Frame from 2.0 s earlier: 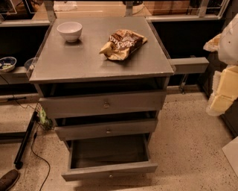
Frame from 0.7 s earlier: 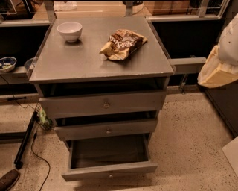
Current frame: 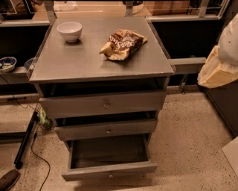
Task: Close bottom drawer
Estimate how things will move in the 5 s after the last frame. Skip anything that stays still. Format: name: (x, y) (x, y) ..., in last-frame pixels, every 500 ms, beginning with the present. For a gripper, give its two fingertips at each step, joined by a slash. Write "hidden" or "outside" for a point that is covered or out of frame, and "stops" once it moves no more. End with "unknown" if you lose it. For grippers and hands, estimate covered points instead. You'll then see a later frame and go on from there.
robot gripper with yellow fingers: (199, 78)/(200, 82) (198, 76)/(199, 80) (195, 80)/(196, 84) (192, 86)/(193, 90) (190, 90)/(191, 94) (188, 95)/(189, 98) (186, 102)/(186, 105) (177, 124)/(178, 127) (171, 138)/(172, 141) (168, 147)/(168, 150) (164, 155)/(165, 158)

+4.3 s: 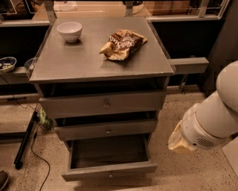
robot gripper with yellow fingers: (169, 144)/(170, 148) (165, 153)/(166, 156) (162, 161)/(162, 164) (159, 167)/(159, 169) (157, 168)/(158, 170) (156, 176)/(156, 178) (151, 178)/(152, 180) (147, 178)/(148, 180) (147, 178)/(148, 180) (145, 176)/(145, 179) (142, 176)/(142, 179)

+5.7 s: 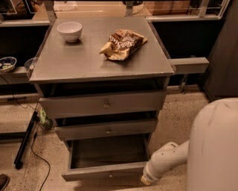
robot gripper with yellow fingers: (141, 178)/(142, 181) (139, 180)/(140, 183) (137, 182)/(137, 184) (135, 182)/(136, 185) (134, 181)/(135, 184) (134, 180)/(135, 182) (135, 178)/(135, 179) (134, 176)/(134, 178) (131, 173)/(132, 175) (129, 170)/(130, 172) (128, 170)/(128, 171)

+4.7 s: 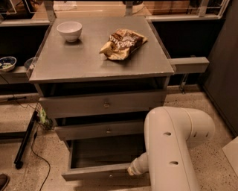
robot gripper with yellow fingers: (128, 169)/(129, 171) (128, 170)/(128, 172) (129, 172)/(130, 173) (132, 174)/(133, 176) (132, 174)/(133, 176) (131, 172)/(132, 174) (131, 171)/(131, 173) (131, 170)/(131, 172) (133, 169)/(129, 174) (136, 168)/(125, 176) (139, 167)/(122, 179)

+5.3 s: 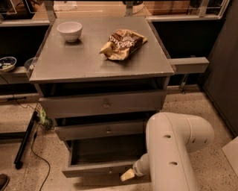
robot gripper with yellow fingers: (139, 167)/(122, 179) (135, 168)/(126, 176) (130, 170)/(131, 172) (130, 169)/(131, 171) (131, 168)/(131, 170) (131, 167)/(132, 168) (131, 165)/(132, 167) (131, 163)/(131, 165) (130, 162)/(131, 163) (130, 162)/(131, 163) (132, 161)/(129, 165)

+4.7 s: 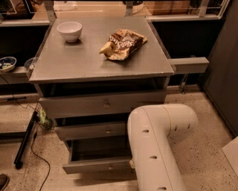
robot gripper with yellow fingers: (130, 162)/(131, 163) (134, 161)/(128, 165) (137, 160)/(125, 167) (137, 159)/(125, 167) (130, 162)/(130, 163) (130, 162)/(130, 164) (128, 162)/(129, 163) (127, 161)/(128, 163) (126, 160)/(127, 162) (126, 159)/(126, 161) (125, 158)/(126, 160)

